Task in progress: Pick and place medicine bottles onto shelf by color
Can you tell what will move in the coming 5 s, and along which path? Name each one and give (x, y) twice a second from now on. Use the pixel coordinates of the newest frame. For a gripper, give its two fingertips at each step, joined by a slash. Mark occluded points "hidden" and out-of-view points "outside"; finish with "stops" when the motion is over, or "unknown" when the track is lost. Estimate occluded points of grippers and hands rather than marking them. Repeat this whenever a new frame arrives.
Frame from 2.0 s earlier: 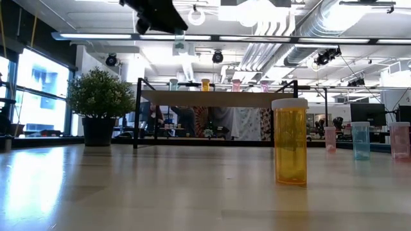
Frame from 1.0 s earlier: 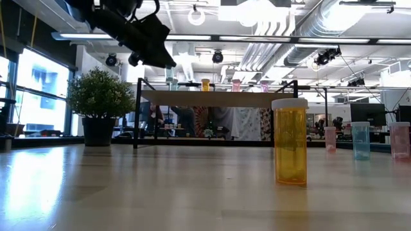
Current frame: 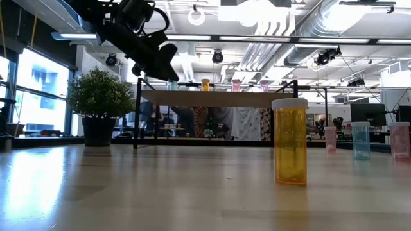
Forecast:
robot's left gripper: (173, 79)/(177, 79) (172, 80)/(176, 79) (170, 81)/(177, 80) (168, 76)/(177, 74) (164, 47)/(173, 41) (169, 24)/(171, 7) outside outside outside outside outside
robot's right gripper: outside outside outside outside outside outside/(286, 14) outside outside/(368, 10) (379, 9)/(356, 51) (329, 100)/(321, 116) (288, 124)/(289, 132)

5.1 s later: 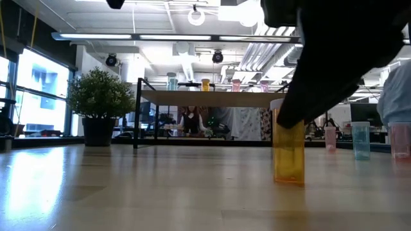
orange medicine bottle: (288, 142) (285, 142) (286, 141) (276, 119) (208, 63) (187, 41) (198, 50) (205, 69) (204, 80) stops
robot's left gripper: outside outside outside outside (142, 6)/outside (144, 17)/(141, 3) (144, 25)/(144, 12) stops
robot's right gripper: (285, 124)/(287, 131) (275, 128)/(277, 135) (279, 138)/(280, 140) (265, 116)/(268, 123) (197, 53)/(204, 64) (179, 37)/(184, 43) (197, 48)/(199, 50) (202, 71)/(204, 72) (200, 79)/(202, 80) stops

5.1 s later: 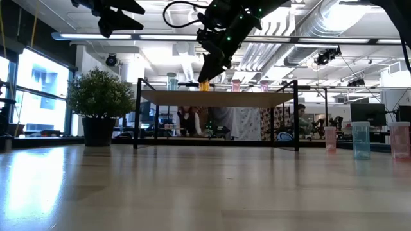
robot's left gripper: (143, 27)/(145, 14) (143, 27)/(145, 14) (142, 30)/(143, 17) (141, 27)/(142, 12) (102, 24)/outside outside outside outside outside outside outside
robot's right gripper: (199, 81)/(202, 82) (200, 81)/(205, 82) (200, 74)/(205, 76) (203, 52)/(208, 57) outside/(221, 8) outside outside outside outside outside outside

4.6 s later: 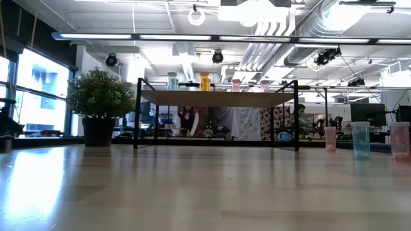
purple medicine bottle: hidden hidden hidden (19, 39) (81, 22) (139, 14) (155, 12) (161, 7) stops
robot's left gripper: outside outside outside outside (111, 28)/(102, 14) (156, 14)/(155, 4) (166, 10)/outside stops
robot's right gripper: outside outside outside outside outside outside outside/(186, 5) outside/(168, 19) (159, 2)/(162, 16) (160, 4)/(162, 13) (160, 4)/(162, 13)

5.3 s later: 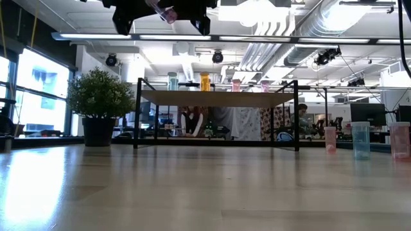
purple medicine bottle: (161, 8) (164, 13) (181, 18) (207, 17) (234, 15) (257, 14) (269, 21) (274, 34) (270, 51) (267, 68) (265, 77)
robot's left gripper: (167, 10)/outside (167, 8)/outside (167, 8)/outside outside (161, 1)/outside (160, 7)/outside (159, 8)/outside (158, 7)/outside (155, 8)/(164, 2) stops
robot's right gripper: (162, 6)/(163, 15) (165, 13)/(167, 22) (181, 19)/(183, 26) (210, 12)/(211, 18) (247, 2)/(248, 6) (256, 18)/(258, 21) (262, 22)/(265, 26) (270, 38)/(275, 40) (263, 55)/(270, 56) (263, 72)/(270, 73) (258, 82)/(264, 83)

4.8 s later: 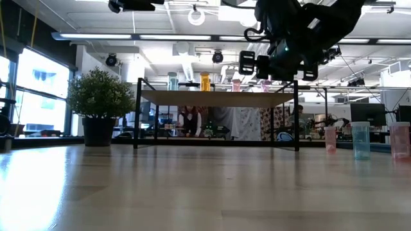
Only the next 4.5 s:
robot's right gripper: (262, 77)/(269, 78) (259, 84)/(265, 84) (256, 88)/(262, 89) (254, 90)/(261, 91) (253, 90)/(263, 92) (252, 90)/(262, 92) (249, 85)/(263, 88) (249, 80)/(263, 83) (250, 76)/(264, 79) (251, 71)/(265, 74)

